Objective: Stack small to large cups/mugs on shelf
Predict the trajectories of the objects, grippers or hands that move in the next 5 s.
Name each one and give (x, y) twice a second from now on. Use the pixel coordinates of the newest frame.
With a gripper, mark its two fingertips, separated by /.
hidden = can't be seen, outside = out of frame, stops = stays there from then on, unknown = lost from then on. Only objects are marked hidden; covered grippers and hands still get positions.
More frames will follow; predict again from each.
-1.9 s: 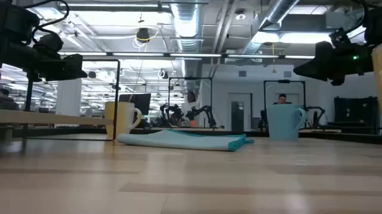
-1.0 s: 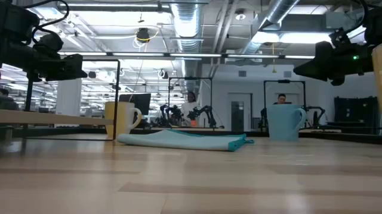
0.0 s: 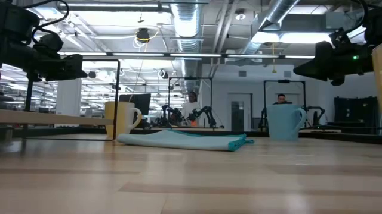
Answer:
robot's right gripper: (293, 72)/(295, 74) (293, 72)/(295, 74) (293, 72)/(295, 74) (293, 72)/(295, 74) (293, 72)/(296, 74) (299, 42)/(302, 45) (305, 30)/(307, 34) (302, 34)/(305, 40) (301, 32)/(306, 42) (297, 23)/(302, 30) (280, 3)/(284, 8)

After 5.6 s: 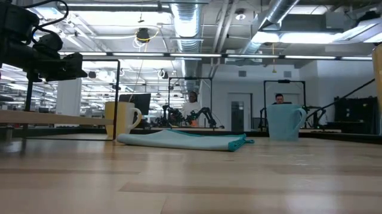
robot's right gripper: outside outside (236, 5)/(239, 10) (249, 37)/(253, 41) (289, 55)/(295, 58) (299, 55)/(305, 57) (315, 67)/(322, 68) (308, 72)/(318, 73) (304, 90)/(314, 87) (306, 111)/(314, 109) (296, 112)/(304, 112)

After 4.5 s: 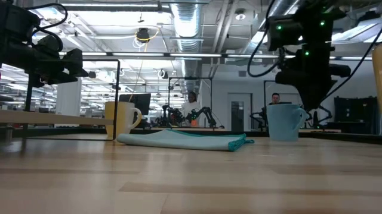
light blue mug: (285, 122) (284, 122) (284, 122) (283, 122) (282, 122) (269, 109) (239, 73) (203, 52) (154, 37) (115, 46) (87, 71)
robot's right gripper: (306, 111)/(314, 109) (296, 112)/(304, 112) (293, 120)/(301, 119) (293, 121)/(298, 121) (294, 121)/(298, 120) (278, 108)/(281, 108) (250, 74)/(253, 75) (219, 58)/(222, 60) (175, 35)/(177, 37) (137, 48)/(139, 51) (109, 80)/(112, 82)

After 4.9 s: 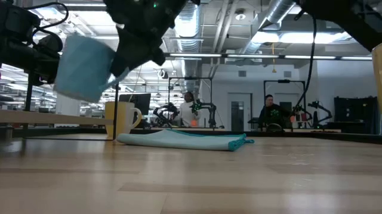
light blue mug: (87, 69) (90, 80) (91, 80) (86, 86) (82, 86) (74, 87) (79, 87) (79, 87) (78, 87) (70, 86) (69, 86)
robot's right gripper: (113, 73)/(116, 75) (114, 84)/(117, 85) (114, 84)/(117, 85) (110, 92)/(113, 94) (109, 92)/(113, 94) (108, 92)/(113, 94) (126, 102)/(132, 103) (121, 98)/(126, 99) (119, 96)/(125, 97) (109, 91)/(115, 93) (114, 95)/(120, 97)

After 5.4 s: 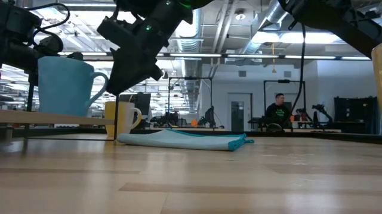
light blue mug: (68, 86) (61, 85) (57, 85) (53, 85) stops
robot's right gripper: (109, 92)/(115, 95) (106, 90)/(112, 93) (100, 86)/(106, 89) (94, 81)/(101, 85) (93, 72)/(99, 76) (102, 45)/(108, 50) (107, 30)/(113, 36) (141, 64)/(146, 68) (140, 69)/(142, 71) (140, 93)/(143, 94) (138, 91)/(142, 92)

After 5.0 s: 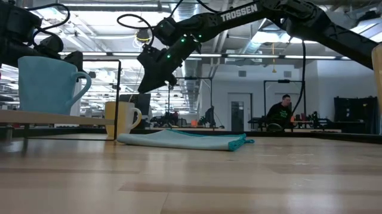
robot's right gripper: (138, 91)/(142, 92) (136, 89)/(140, 90) (133, 88)/(140, 89) (134, 88)/(142, 90) (135, 104)/(142, 105) (131, 98)/(138, 100) (129, 95)/(137, 97) (129, 108)/(137, 108) (131, 111)/(137, 111) stops

